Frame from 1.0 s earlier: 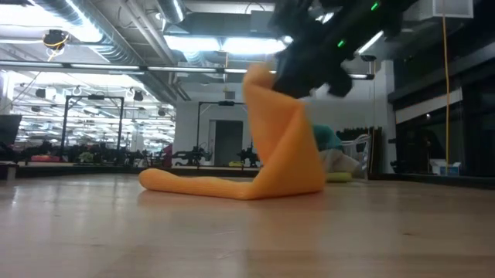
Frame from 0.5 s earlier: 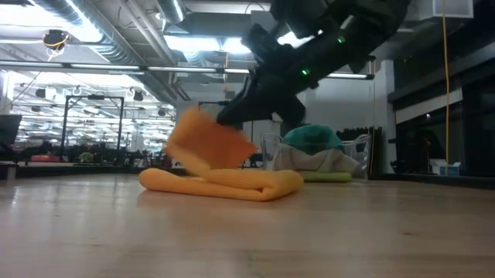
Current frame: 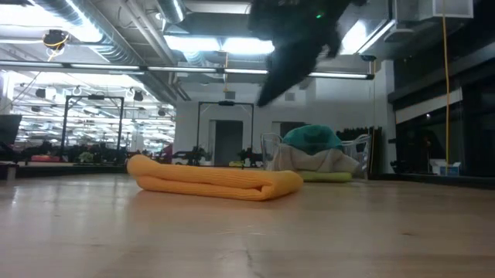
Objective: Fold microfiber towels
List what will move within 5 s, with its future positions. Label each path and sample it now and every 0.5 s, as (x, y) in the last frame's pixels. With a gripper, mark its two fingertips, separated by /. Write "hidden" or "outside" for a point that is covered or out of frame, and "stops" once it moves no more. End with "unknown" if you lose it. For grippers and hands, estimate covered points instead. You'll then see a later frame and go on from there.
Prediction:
orange microfiber towel: (216, 181) (216, 181) (214, 181) (215, 174) (249, 144) (282, 114) (314, 93) (340, 110) (331, 121) (322, 129) (311, 129)
robot's left gripper: outside outside outside outside outside outside outside (200, 12)/(204, 11) (200, 19)/(203, 18) (200, 19)/(202, 18) (196, 22)/(199, 21)
robot's right gripper: (258, 105)/(255, 105) (308, 169)/(285, 159) (304, 185)/(274, 167) (254, 202)/(240, 182) (255, 105)/(255, 105) (291, 26)/(291, 26) (319, 68)/(319, 67) (342, 82)/(342, 82) (349, 91)/(349, 91) (291, 114)/(294, 115) (266, 92)/(275, 102)

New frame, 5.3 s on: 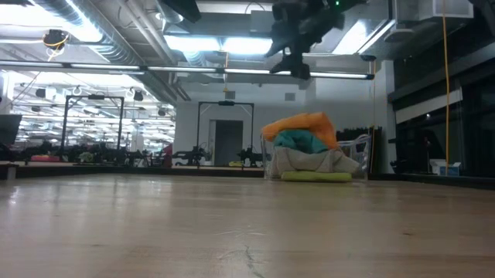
orange microfiber towel: (305, 129) (304, 137) (311, 142) stops
robot's left gripper: (196, 22)/(199, 21) (184, 47)/(187, 48) (186, 50)/(189, 51) (167, 44)/(168, 45) (133, 23)/(136, 18) (135, 23)/(129, 15) (135, 58)/(129, 52) (133, 83)/(129, 78) stops
robot's right gripper: (265, 56)/(269, 72) (287, 129)/(294, 132) (290, 113)/(297, 116) (300, 30)/(306, 41) (315, 29)/(315, 42) (352, 51)/(348, 65) (369, 69)/(364, 79) (370, 70)/(365, 78) (377, 58)/(370, 67) (390, 53)/(382, 63) (390, 62)/(381, 71)

